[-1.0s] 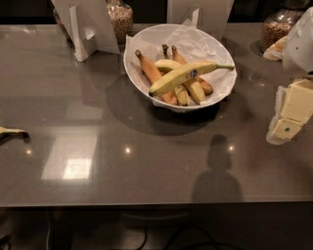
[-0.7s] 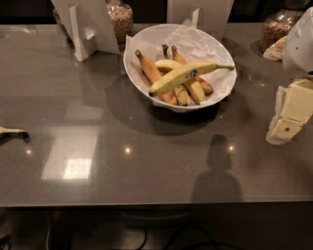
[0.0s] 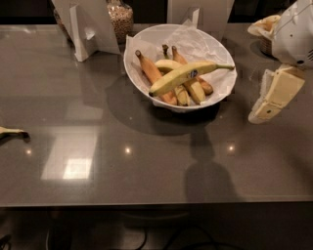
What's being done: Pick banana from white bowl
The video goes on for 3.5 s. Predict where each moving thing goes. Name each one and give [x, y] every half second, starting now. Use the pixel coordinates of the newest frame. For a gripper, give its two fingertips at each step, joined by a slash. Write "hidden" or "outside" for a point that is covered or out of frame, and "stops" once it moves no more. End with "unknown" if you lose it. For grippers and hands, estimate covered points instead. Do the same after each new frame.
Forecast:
robot gripper: [252, 120]/[249, 31] [232, 101]/[225, 18] [210, 87]/[199, 18] [192, 82]/[184, 35] [185, 83]/[176, 44] [185, 85]/[174, 51] [185, 84]/[177, 56] [185, 83]/[179, 62]

